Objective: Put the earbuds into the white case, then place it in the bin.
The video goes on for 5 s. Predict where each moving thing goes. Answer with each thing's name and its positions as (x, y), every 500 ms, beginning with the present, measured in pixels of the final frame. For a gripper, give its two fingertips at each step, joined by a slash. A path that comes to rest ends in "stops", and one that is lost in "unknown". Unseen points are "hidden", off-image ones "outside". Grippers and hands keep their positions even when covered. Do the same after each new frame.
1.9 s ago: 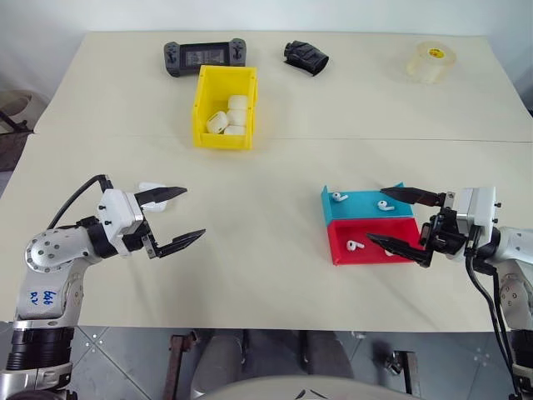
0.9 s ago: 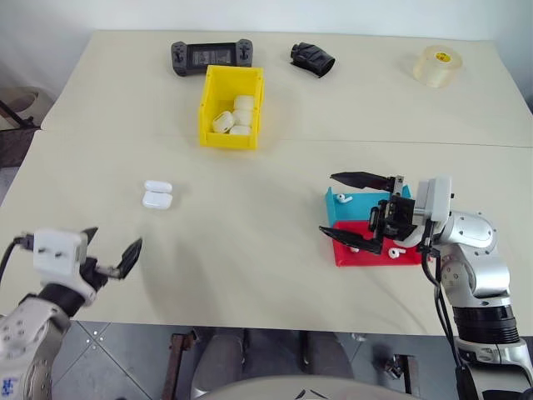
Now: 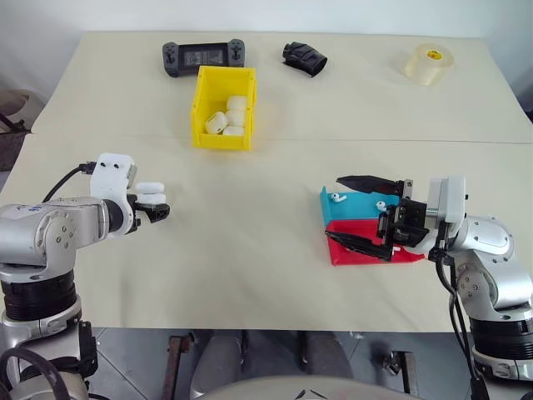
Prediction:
white earbud charging case: (153, 196) (153, 196) (153, 196) (216, 208) (278, 219) (317, 247) (316, 247) (313, 244) (313, 242) (313, 241) (311, 238)
white earbud: (397, 253) (397, 253) (397, 253) (397, 253) (397, 253) (397, 253) (397, 253) (397, 253) (397, 253) (396, 252) (381, 236)
left gripper: (129, 200)/(168, 208) (137, 198)/(174, 203) (138, 201)/(167, 203) (206, 202)/(227, 224) (273, 204)/(288, 244) (315, 226)/(325, 273) (314, 227)/(325, 272) (312, 226)/(323, 269) (311, 224)/(322, 267) (311, 223)/(323, 266) (308, 220)/(320, 262)
right gripper: (336, 180)/(324, 232) (334, 178)/(321, 231) (327, 176)/(316, 227) (383, 185)/(367, 235) (439, 195)/(419, 243) (420, 233)/(407, 278) (401, 229)/(401, 273) (394, 241)/(397, 267) (391, 242)/(396, 263) (390, 245)/(392, 257) (375, 227)/(375, 242)

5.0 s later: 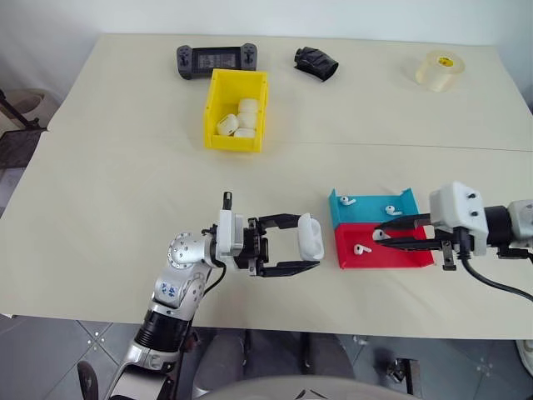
white earbud charging case: (311, 238) (311, 220) (312, 202) (313, 190) (312, 190) (313, 190) (312, 199) (314, 201) (313, 199) stops
white earbud: (381, 236) (363, 211) (345, 186) (328, 167) (325, 182) (326, 183) (335, 161) (329, 170) (331, 171) (333, 171) (331, 167)
left gripper: (308, 220)/(320, 262) (309, 205)/(322, 246) (309, 191)/(325, 230) (310, 181)/(327, 220) (310, 180)/(327, 219) (310, 180)/(326, 219) (308, 188)/(324, 229) (311, 190)/(326, 232) (310, 188)/(325, 230) (309, 187)/(324, 228) (309, 184)/(325, 226)
right gripper: (375, 227)/(375, 242) (359, 202)/(355, 216) (344, 177)/(336, 190) (328, 158)/(317, 170) (326, 173)/(315, 187) (327, 173)/(316, 189) (335, 150)/(323, 166) (328, 159)/(318, 173) (331, 160)/(321, 174) (334, 161)/(323, 175) (333, 155)/(320, 170)

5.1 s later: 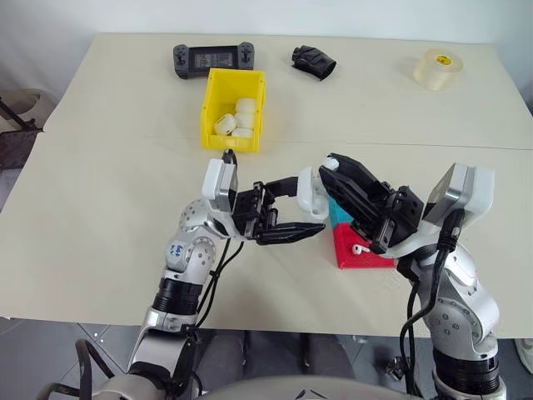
white earbud charging case: (312, 195) (313, 193) (313, 193) (312, 192) (311, 190) (310, 189) (309, 186) (304, 195) (302, 211) (300, 224) (295, 216)
white earbud: (330, 165) (327, 159) (339, 155) (327, 175) (328, 178) (329, 182) (328, 187) (349, 184) (345, 203) (332, 224) (362, 233)
left gripper: (310, 183)/(326, 226) (311, 182)/(326, 224) (311, 182)/(326, 224) (310, 182)/(326, 223) (308, 180)/(324, 220) (307, 179)/(323, 218) (306, 177)/(322, 216) (301, 183)/(316, 225) (301, 196)/(311, 238) (301, 208)/(306, 248) (294, 201)/(304, 242)
right gripper: (331, 153)/(319, 168) (328, 148)/(316, 162) (340, 144)/(326, 159) (328, 164)/(317, 179) (330, 169)/(320, 184) (333, 174)/(322, 189) (336, 184)/(324, 197) (355, 181)/(342, 195) (350, 196)/(341, 213) (333, 218)/(331, 234) (366, 228)/(361, 242)

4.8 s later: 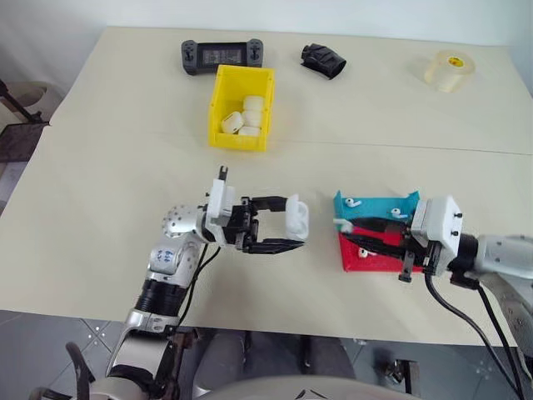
white earbud charging case: (297, 218) (292, 213) (295, 220) (297, 223) (289, 226) (277, 233) (282, 229) stops
white earbud: (343, 225) (390, 244) (393, 249) (398, 251) (402, 251) (402, 251) hidden hidden hidden hidden hidden
white earbud: (363, 250) (363, 250) (363, 250) (363, 250) (363, 250) (363, 250) (363, 250) (359, 242) stops
left gripper: (297, 203)/(305, 243) (290, 198)/(303, 239) (292, 204)/(307, 246) (293, 206)/(309, 251) (286, 209)/(301, 253) (275, 214)/(290, 261) (281, 212)/(297, 257) stops
right gripper: (346, 220)/(343, 236) (395, 241)/(389, 252) (398, 246)/(393, 258) (401, 241)/(393, 265) (403, 230)/(392, 271) (385, 219)/(376, 260) (373, 227)/(364, 267) (360, 229)/(351, 260) (358, 230)/(351, 255) (356, 231)/(351, 251) (354, 233)/(350, 248)

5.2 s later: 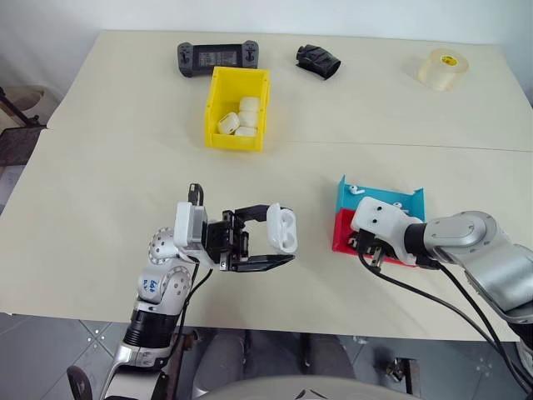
white earbud charging case: (281, 229) (272, 238) (285, 233) (293, 222) (298, 210) (301, 210) (298, 204) (287, 217) (289, 223) (289, 234) (291, 233)
white earbud: (354, 242) (361, 228) (338, 199) (315, 198) (310, 189) (312, 191) (306, 196) (295, 208) (296, 215) (295, 224) (297, 222)
left gripper: (280, 212)/(295, 257) (269, 222)/(285, 264) (284, 215)/(296, 262) (292, 205)/(303, 253) (296, 195)/(308, 241) (299, 195)/(311, 241) (296, 189)/(310, 235) (286, 201)/(298, 247) (286, 207)/(301, 252) (286, 217)/(301, 262) (288, 216)/(305, 260)
right gripper: (352, 234)/(350, 246) (356, 222)/(353, 233) (336, 191)/(329, 203) (315, 187)/(306, 201) (312, 177)/(301, 191) (315, 178)/(304, 193) (322, 174)/(305, 208) (391, 194)/(366, 237) (427, 180)/(402, 219) (413, 173)/(396, 203) (411, 182)/(400, 213)

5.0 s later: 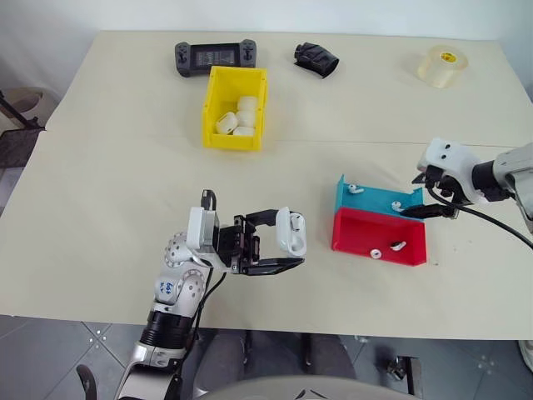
white earbud charging case: (291, 233) (292, 231) (293, 229) (294, 224) (296, 216) (297, 204) (297, 191) (300, 188) (301, 185) (300, 178) (301, 176)
white earbud: (297, 222) (297, 220) (298, 217) (299, 213) (301, 204) (302, 193) (302, 181) (305, 178) (306, 176) (304, 170) (304, 168)
white earbud: (398, 208) (401, 208) (401, 205) (401, 202) (391, 190) (369, 169) (351, 161) (320, 178) (320, 167) (312, 170) (312, 171)
left gripper: (288, 216)/(305, 260) (289, 215)/(306, 259) (290, 212)/(307, 256) (291, 207)/(308, 252) (293, 200)/(310, 244) (294, 190)/(311, 232) (293, 178)/(311, 219) (296, 177)/(312, 216) (297, 176)/(313, 212) (297, 171)/(314, 205) (297, 168)/(315, 202)
right gripper: (411, 182)/(400, 213) (401, 192)/(395, 212) (399, 194)/(395, 208) (398, 196)/(396, 206) (388, 185)/(385, 194) (369, 161)/(364, 170) (357, 145)/(351, 152) (321, 169)/(313, 179) (321, 155)/(312, 167) (315, 160)/(305, 171) (316, 162)/(306, 173)

